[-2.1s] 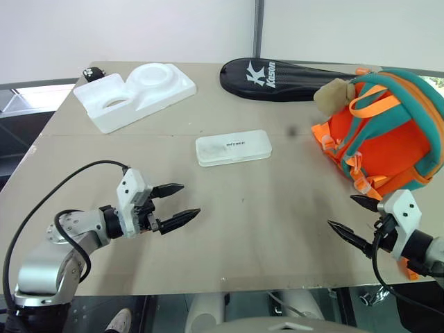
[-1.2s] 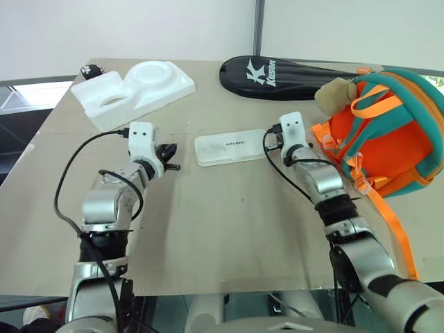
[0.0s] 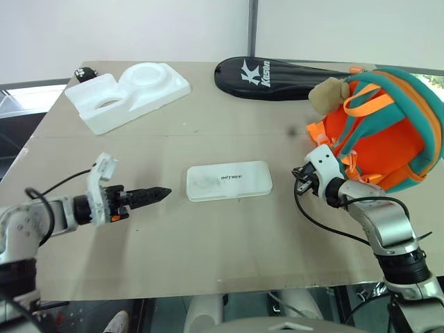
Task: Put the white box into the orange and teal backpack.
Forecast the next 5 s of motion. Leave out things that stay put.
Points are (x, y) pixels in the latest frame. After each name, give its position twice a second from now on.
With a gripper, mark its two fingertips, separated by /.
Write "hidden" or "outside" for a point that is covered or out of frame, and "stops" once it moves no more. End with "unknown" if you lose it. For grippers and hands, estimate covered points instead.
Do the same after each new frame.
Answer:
white flat box: (229, 181) (216, 179) (220, 163) (227, 147) (233, 142) (226, 142) (226, 143) (219, 141) (177, 120) (134, 110) (137, 132)
orange and teal backpack: (384, 130) (384, 130) (385, 130) (388, 128) (392, 118) (388, 117) (388, 117) (372, 112) (307, 103) (258, 126) (266, 129)
tan plush keychain: (328, 95) (328, 95) (330, 95) (340, 90) (375, 67) hidden (378, 76) hidden (258, 76) (183, 142) (198, 161)
left gripper: (171, 191)/(166, 192) (213, 177)/(208, 182) (215, 163)/(211, 168) (218, 149)/(215, 153) (224, 144)/(221, 148) (219, 145)/(216, 149) (219, 146)/(216, 150) (213, 144)/(210, 148) (175, 126)/(174, 131) (133, 119)/(133, 125) (132, 143)/(129, 147)
right gripper: (292, 173)/(295, 170) (259, 174)/(262, 170) (294, 165)/(313, 157) (337, 150)/(370, 137) (358, 116)/(378, 104) (351, 113)/(372, 100) (356, 109)/(376, 100) (337, 79)/(345, 75) (272, 64)/(275, 62) (253, 126)/(257, 123) (261, 126)/(264, 124)

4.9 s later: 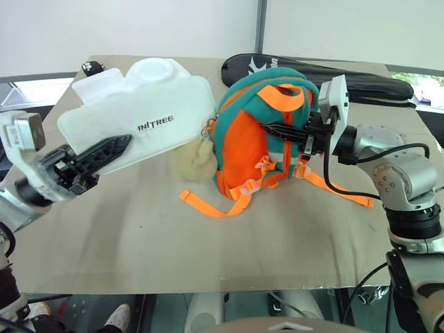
white flat box: (137, 124) (139, 163) (173, 153) (209, 138) (223, 138) (237, 130) (244, 131) (266, 134) hidden hidden hidden
orange and teal backpack: (266, 130) (266, 128) (271, 126) (299, 131) (316, 133) (324, 134) (321, 140) (311, 139) (299, 135) (300, 133) (302, 130)
tan plush keychain: (194, 159) (211, 169) (234, 175) (245, 162) (251, 158) (258, 151) (258, 159) (248, 159) (244, 147) (264, 142) (270, 132)
left gripper: (132, 136)/(130, 142) (129, 171)/(126, 171) (166, 164)/(161, 159) (199, 151)/(194, 145) (213, 152)/(209, 145) (226, 143)/(222, 137) (233, 144)/(230, 139) (253, 144)/(249, 136) (252, 137)/(247, 125) (244, 146)/(238, 140) (258, 137)/(255, 140)
right gripper: (260, 126)/(264, 124) (264, 126)/(268, 123) (266, 127)/(269, 125) (260, 132)/(263, 130) (262, 126)/(266, 124) (276, 128)/(280, 126) (291, 146)/(294, 144) (287, 147)/(291, 145) (282, 138)/(286, 136) (282, 131)/(286, 129) (287, 123)/(290, 120)

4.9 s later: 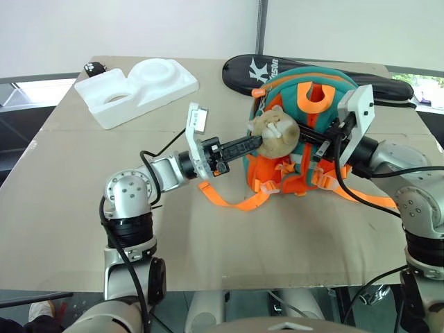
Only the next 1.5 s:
tan plush keychain: (274, 134) (255, 126) (229, 158) (225, 158)
left gripper: (262, 139)/(259, 142) (242, 130)/(240, 134) (217, 160)/(215, 163) (214, 159)/(207, 157)
right gripper: (285, 126)/(289, 123) (292, 112)/(296, 108) (317, 96)/(320, 93) (313, 123)/(316, 120)

